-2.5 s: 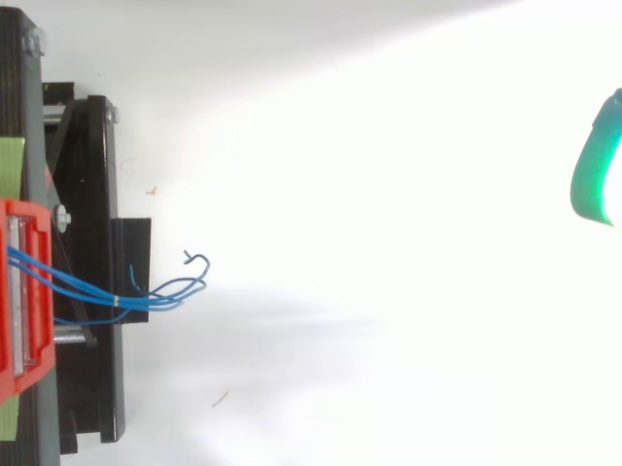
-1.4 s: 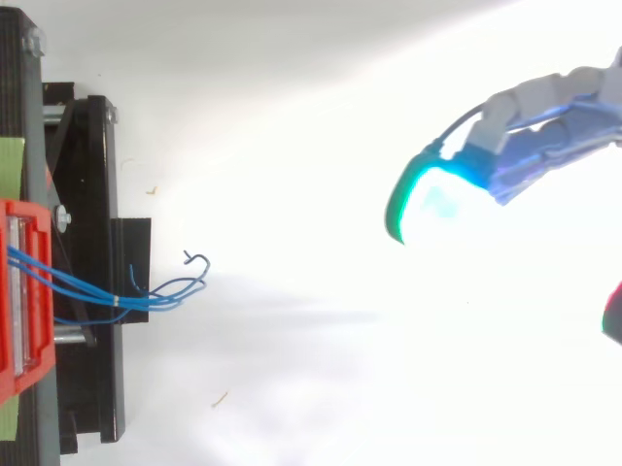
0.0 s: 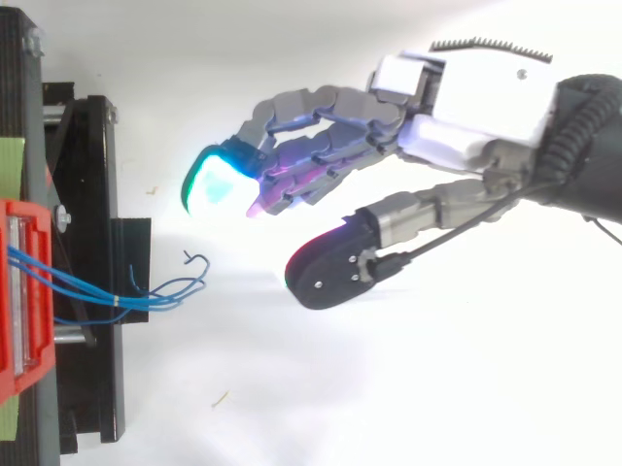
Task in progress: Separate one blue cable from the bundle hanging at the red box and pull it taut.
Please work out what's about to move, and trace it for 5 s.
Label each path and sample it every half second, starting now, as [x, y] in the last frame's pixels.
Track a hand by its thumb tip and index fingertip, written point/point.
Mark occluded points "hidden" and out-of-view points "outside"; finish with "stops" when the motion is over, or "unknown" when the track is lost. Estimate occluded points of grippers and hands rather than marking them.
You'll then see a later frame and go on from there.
blue cable: [124, 298] [124, 306] [123, 318] [127, 305] [132, 294] [127, 303] [125, 303] [123, 305] [124, 309] [124, 321] [127, 316]
blue cable bundle: [113, 302] [112, 309] [111, 320] [115, 307] [121, 297] [116, 305] [113, 304] [111, 308] [110, 313] [110, 325] [115, 322]
five-fingered robot hand: [285, 278]/[201, 217] [220, 302]/[155, 267] [189, 341]/[129, 320] [170, 330]/[126, 324] [172, 321]/[135, 317] [171, 325]/[128, 313] [167, 307]/[119, 296] [162, 333]/[110, 311] [149, 361]/[102, 336] [141, 378]/[106, 356] [144, 368]/[118, 353]

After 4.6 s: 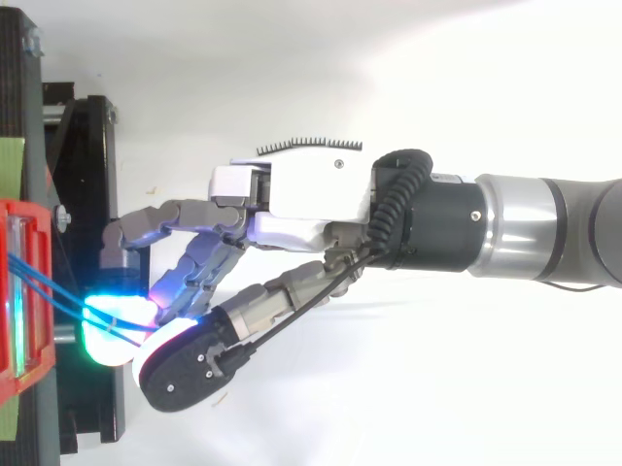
blue cable: [123, 323] [130, 316] [140, 322] [143, 332] [147, 329] [151, 327] [153, 327] [155, 327] [157, 310] [157, 299] [157, 289]
blue cable bundle: [110, 327] [118, 321] [127, 324] [129, 333] [133, 331] [136, 329] [137, 329] [138, 328] [140, 318] [139, 311] [138, 303]
five-fingered robot hand: [140, 381]/[107, 360] [149, 370]/[124, 353] [162, 379]/[142, 362] [167, 397]/[147, 377] [176, 409]/[156, 379] [178, 410]/[162, 379] [182, 414]/[163, 379] [162, 387]/[163, 377] [187, 390]/[173, 361] [180, 374]/[173, 352] [173, 358]/[173, 344]

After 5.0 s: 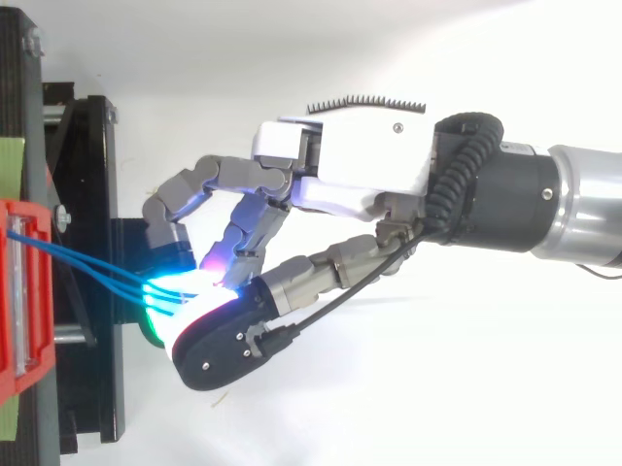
blue cable bundle: [138, 303] [139, 306] [139, 308] [139, 310] [138, 312] [135, 314] [133, 314] [132, 313] stops
five-fingered robot hand: [173, 358]/[173, 344] [186, 380]/[175, 346] [181, 377]/[177, 348] [183, 379]/[179, 347] [208, 405]/[181, 345] [183, 364]/[176, 342] [166, 332]/[170, 337] [158, 321]/[165, 334] [158, 321]/[165, 336] [152, 301]/[164, 336] [159, 336]/[161, 335]

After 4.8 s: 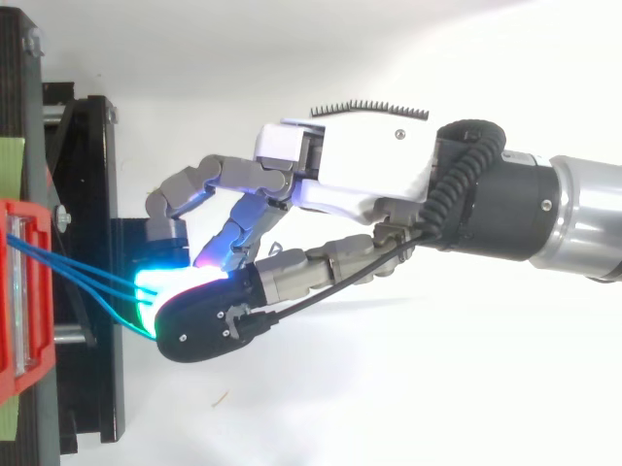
blue cable: [155, 292] [155, 291] [155, 291] [155, 290] [159, 285] [160, 289] [163, 296] [164, 299] [168, 301] [168, 304] [168, 308]
five-fingered robot hand: [156, 332]/[160, 335] [162, 343]/[162, 336] [167, 353]/[164, 337] [176, 366]/[167, 337] [179, 352]/[175, 340] [153, 317]/[172, 338] [156, 332]/[170, 341] [158, 334]/[168, 341] [158, 335]/[169, 342] [158, 338]/[168, 344] [159, 343]/[169, 348]

